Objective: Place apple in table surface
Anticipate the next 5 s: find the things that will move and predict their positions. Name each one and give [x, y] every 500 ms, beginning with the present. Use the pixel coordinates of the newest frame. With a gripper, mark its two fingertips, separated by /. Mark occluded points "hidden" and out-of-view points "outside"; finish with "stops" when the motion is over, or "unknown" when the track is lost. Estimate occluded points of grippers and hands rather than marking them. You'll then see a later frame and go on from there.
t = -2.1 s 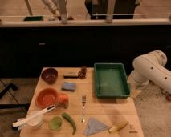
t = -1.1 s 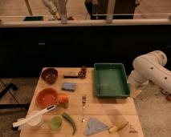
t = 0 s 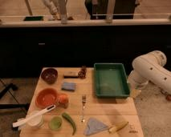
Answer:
robot's right gripper: [132, 97]/[128, 82] [123, 95]/[116, 80] [116, 96]/[103, 84] [116, 96]/[102, 85] [106, 94]/[92, 84] [92, 91]/[77, 84] [84, 91]/[69, 87] [81, 92]/[65, 89] [80, 91]/[64, 88] [69, 90]/[53, 89] [67, 93]/[51, 92]

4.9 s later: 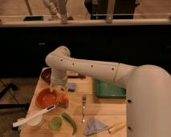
red apple: [63, 99] [63, 99] [63, 99] [63, 99] [63, 99] [63, 99] [63, 99] [63, 99] [63, 99] [63, 98] [65, 95]
robot's right gripper: [67, 92]/[51, 91] [68, 94]/[52, 93] [68, 94]/[52, 93] [65, 93]/[50, 92] [68, 94]/[52, 93] [69, 97]/[54, 96] [70, 100]/[54, 98] [67, 100]/[59, 99] [64, 100]/[62, 99] [64, 99]/[63, 99] [65, 96]/[64, 96]

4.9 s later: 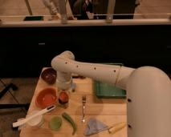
red apple: [64, 96] [69, 91] [72, 89] [76, 87] [79, 85] [80, 84] [82, 82] [84, 82] [85, 82] [85, 83] [85, 85]
robot's right gripper: [65, 97]/[63, 97] [70, 92]/[68, 92] [78, 88]/[77, 87] [80, 85]/[79, 85] [80, 86]/[79, 85] [80, 85]/[79, 85] [82, 83]/[81, 83] [84, 83]/[83, 82] [86, 83]/[83, 82] [91, 85]/[79, 80] [92, 85]/[77, 80]

